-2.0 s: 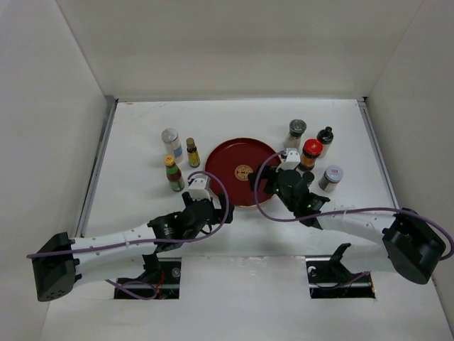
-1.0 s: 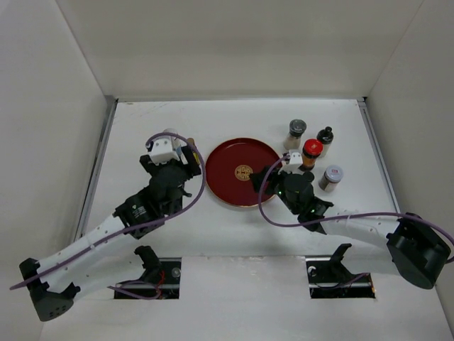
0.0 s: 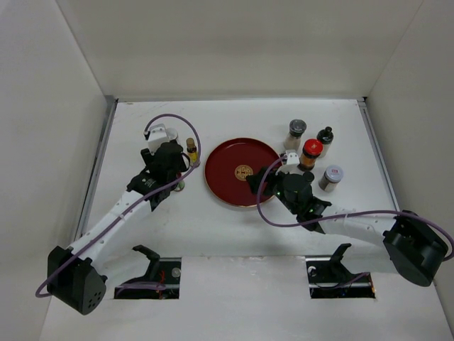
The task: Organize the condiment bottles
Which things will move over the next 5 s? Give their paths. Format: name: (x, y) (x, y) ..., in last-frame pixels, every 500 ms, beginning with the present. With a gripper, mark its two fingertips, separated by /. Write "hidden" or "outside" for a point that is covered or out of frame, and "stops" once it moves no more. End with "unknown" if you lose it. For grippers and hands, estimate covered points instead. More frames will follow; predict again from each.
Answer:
green-label sauce bottle with yellow cap: (176, 175) (176, 175) (194, 170) (226, 149) (231, 139) stops
robot's left gripper: (160, 162)/(175, 158) (163, 160)/(172, 157) (188, 147)/(198, 146) (223, 133)/(232, 133) (227, 123)/(236, 123) (222, 118)/(243, 118) (180, 125)/(200, 121) (183, 142)/(198, 140) (187, 144)/(194, 143) (210, 134)/(217, 133) (219, 142)/(226, 143)
robot's right gripper: (246, 176)/(262, 174) (246, 177)/(261, 175) (257, 171)/(271, 171) (261, 168)/(273, 169) (260, 169)/(273, 169) (260, 169)/(273, 170) (260, 169)/(273, 170) stops

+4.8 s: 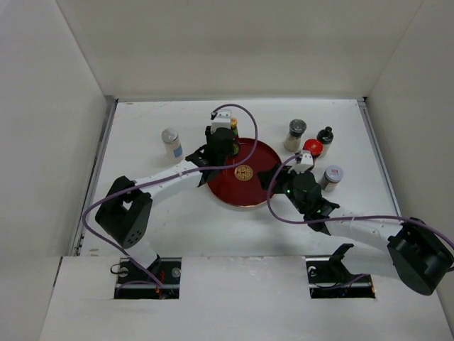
blue-label shaker with silver lid: (172, 145) (172, 145) hidden hidden hidden (196, 156) (216, 166) (223, 170) stops
robot's left gripper: (218, 140)/(225, 141) (216, 143)/(230, 143) (181, 134)/(204, 128) (160, 145)/(183, 137) (163, 139)/(176, 134) (173, 144)/(189, 141) (211, 159)/(227, 161) (215, 161)/(230, 162) (205, 159)/(231, 161) (168, 165)/(191, 157) (166, 176)/(186, 164)
robot's right gripper: (258, 172)/(272, 173) (259, 171)/(273, 172) (259, 171)/(273, 172) (256, 173)/(273, 174) (255, 174)/(272, 175) (255, 174)/(272, 174) (263, 170)/(268, 170) (264, 166)/(280, 168) (274, 149)/(293, 153) (309, 138)/(331, 148) (303, 143)/(326, 151)

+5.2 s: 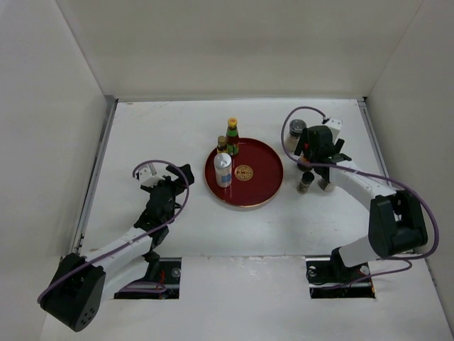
red-lid sauce jar: (311, 154) (304, 153) (273, 144) (256, 142) stops
glass grinder with gray top: (294, 135) (294, 135) hidden (294, 135) (294, 135) (294, 135) (295, 136) (282, 146) (247, 161) stops
robot's left gripper: (168, 175)/(187, 164) (170, 177)/(189, 166) (172, 177)/(191, 167) (173, 177)/(192, 167) (174, 177)/(193, 167) stops
robot's right gripper: (303, 148)/(325, 155) (306, 147)/(324, 152) (261, 138)/(279, 138) (249, 136)/(266, 135) (261, 117)/(285, 119) (291, 122)/(313, 127) (290, 123)/(306, 127) (275, 134)/(292, 135) (240, 150)/(256, 149) (248, 146)/(271, 146) (302, 168)/(325, 176)

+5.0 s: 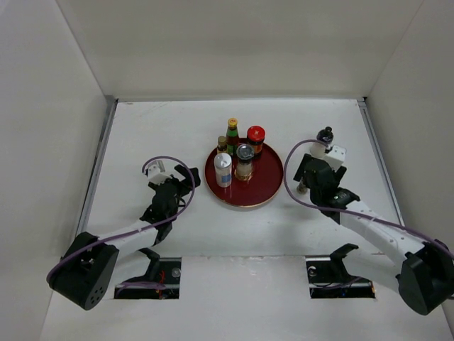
small black-cap spice jar: (306, 183) hidden hidden (242, 185) stops
short jar with pale gray lid: hidden (331, 178) (331, 178) (331, 178) (331, 178) hidden hidden hidden (269, 161) stops
robot's right gripper: (302, 169)/(324, 177) (300, 173)/(311, 176) (243, 171)/(255, 170) (233, 180)/(251, 177) (306, 146)/(328, 157) (326, 166)/(347, 178) (316, 167)/(332, 174) (266, 150)/(283, 153) (259, 151)/(281, 153) (320, 133)/(341, 144) (317, 133)/(336, 141)

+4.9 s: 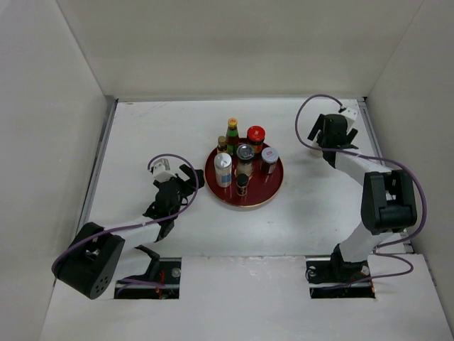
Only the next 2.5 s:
white bottle with black knob cap: (322, 142) (318, 146) (274, 177) (261, 183) stops
robot's left gripper: (182, 179)/(201, 170) (182, 179)/(201, 170) (181, 179)/(199, 169) (178, 179)/(196, 168) (175, 177)/(194, 165) (167, 181)/(186, 168)
robot's right gripper: (317, 133)/(338, 143) (316, 140)/(331, 145) (271, 167)/(288, 168) (253, 174)/(273, 173) (307, 140)/(327, 151) (311, 165)/(326, 178)

